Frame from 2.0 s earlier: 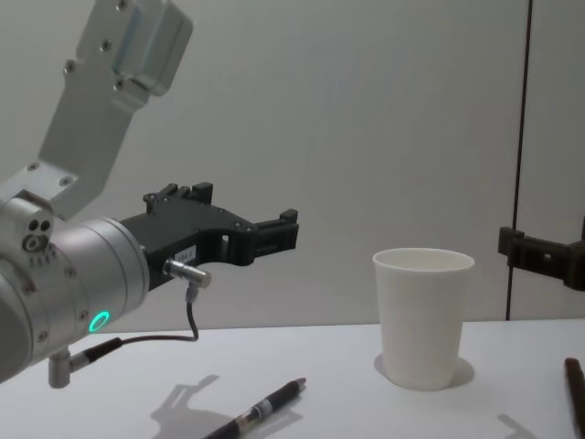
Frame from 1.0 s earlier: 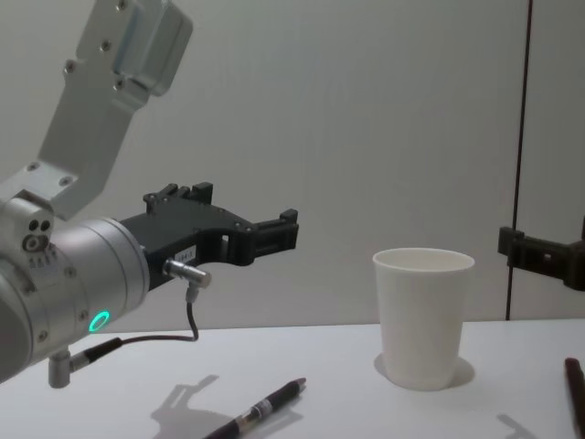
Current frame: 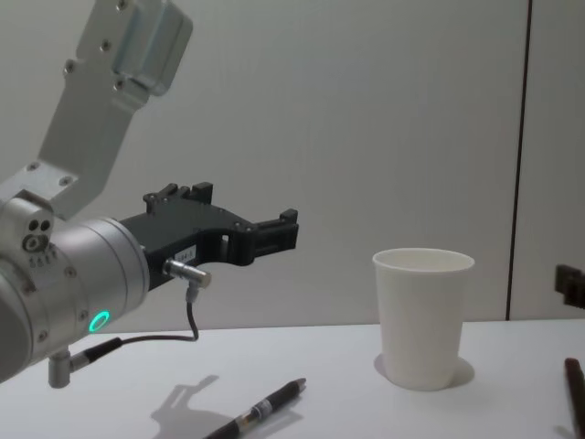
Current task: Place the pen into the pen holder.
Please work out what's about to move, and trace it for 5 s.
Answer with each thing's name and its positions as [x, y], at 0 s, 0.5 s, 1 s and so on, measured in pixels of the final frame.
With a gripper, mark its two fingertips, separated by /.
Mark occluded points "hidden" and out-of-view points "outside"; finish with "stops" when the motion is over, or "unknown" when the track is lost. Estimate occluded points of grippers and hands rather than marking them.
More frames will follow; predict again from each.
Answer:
right gripper: [560, 277]/[583, 265] [569, 302]/[583, 291] [553, 335]/[583, 324] [532, 369]/[583, 359] [523, 380]/[583, 369] [526, 382]/[583, 371] [528, 382]/[583, 372] [526, 384]/[583, 374] [531, 388]/[583, 378] [546, 390]/[583, 382] [561, 392]/[583, 386]

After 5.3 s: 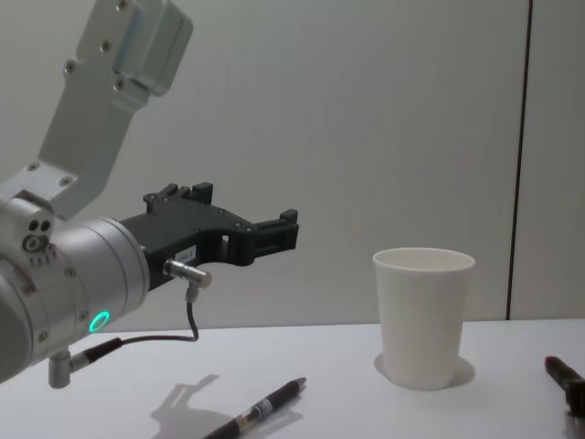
black marker with red ends: [583, 398] [581, 367] [566, 282] [551, 198] [506, 171] [464, 152] [435, 162] [413, 174] [399, 189] [397, 200] [409, 271]
right gripper: [569, 393]/[583, 389] [563, 362]/[583, 356] [550, 277]/[573, 269] [537, 192]/[560, 183] [490, 163]/[513, 153] [447, 142]/[468, 132] [418, 152]/[439, 142] [397, 164]/[417, 154] [382, 178]/[402, 169] [379, 189]/[399, 180] [365, 193]/[407, 178]

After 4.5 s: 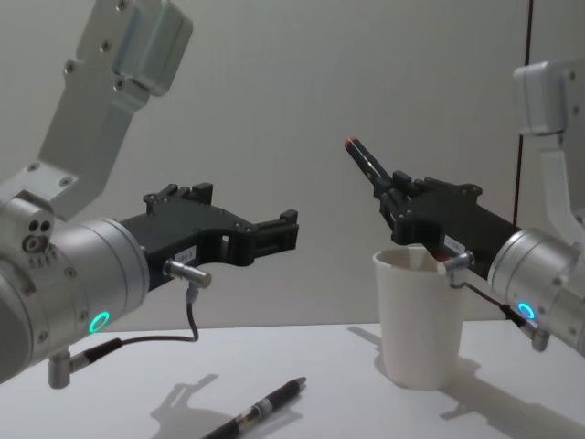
black marker with red ends: [397, 200] [409, 271] [403, 290] stops
left gripper: [207, 192]/[292, 219] [207, 192]/[292, 219] [207, 192]/[292, 219] [207, 192]/[292, 219] [207, 192]/[292, 219] [207, 192]/[292, 219] [205, 194]/[290, 221] [199, 202]/[283, 229] [192, 210]/[276, 238] [185, 227]/[268, 255] [178, 282]/[258, 314]
right gripper: [379, 189]/[399, 180] [365, 193]/[407, 178] [356, 195]/[423, 173] [413, 165]/[484, 154] [440, 170]/[514, 162] [469, 199]/[547, 189] [493, 222]/[575, 212] [497, 228]/[578, 217] [500, 234]/[582, 222] [504, 239]/[583, 226] [504, 239]/[583, 226]

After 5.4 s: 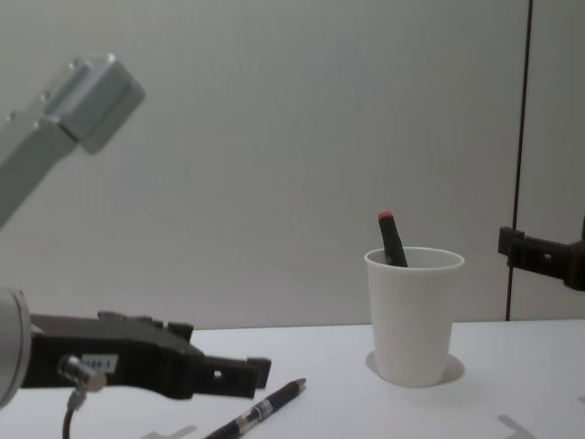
left gripper: [187, 335]/[264, 371] [189, 381]/[267, 417] [196, 397]/[268, 424] [203, 413]/[269, 432] [210, 429]/[271, 437] [211, 429]/[270, 437] [211, 427]/[266, 437] [216, 430]/[266, 437] [233, 437]/[271, 437] [240, 437]/[271, 437] [245, 437]/[269, 437]

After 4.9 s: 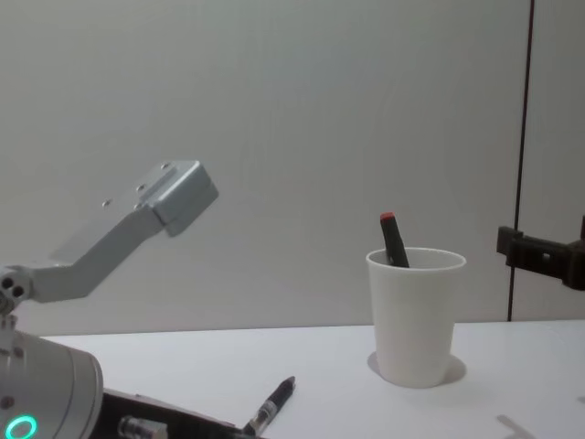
black ballpoint pen: [257, 423] [259, 424] [265, 426] [273, 430] [275, 432] [253, 401] [222, 350] [214, 258] [253, 171] [333, 109] [426, 81]
left gripper: [244, 437]/[270, 437] [248, 437]/[267, 437] [251, 437]/[265, 437] [253, 437]/[263, 437] [253, 437]/[263, 437] [233, 418]/[242, 423] [205, 367]/[212, 373] [198, 276]/[206, 280] [236, 193]/[244, 197] [313, 137]/[321, 141] [403, 116]/[410, 120]

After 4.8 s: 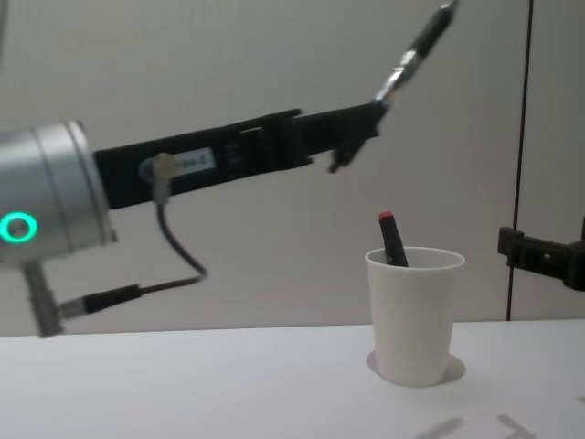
black ballpoint pen: [393, 85] [476, 76] [501, 74] [511, 73] stops
left gripper: [372, 117]/[379, 122] [450, 113]/[457, 118] [473, 112]/[481, 116] [483, 111]/[490, 115] stops
right gripper: [504, 239]/[583, 226] [504, 239]/[583, 226] [499, 233]/[578, 225] [522, 239]/[583, 235] outside outside outside outside [583, 97]/[571, 3] [571, 88]/[528, 0] [549, 88]/[497, 0]

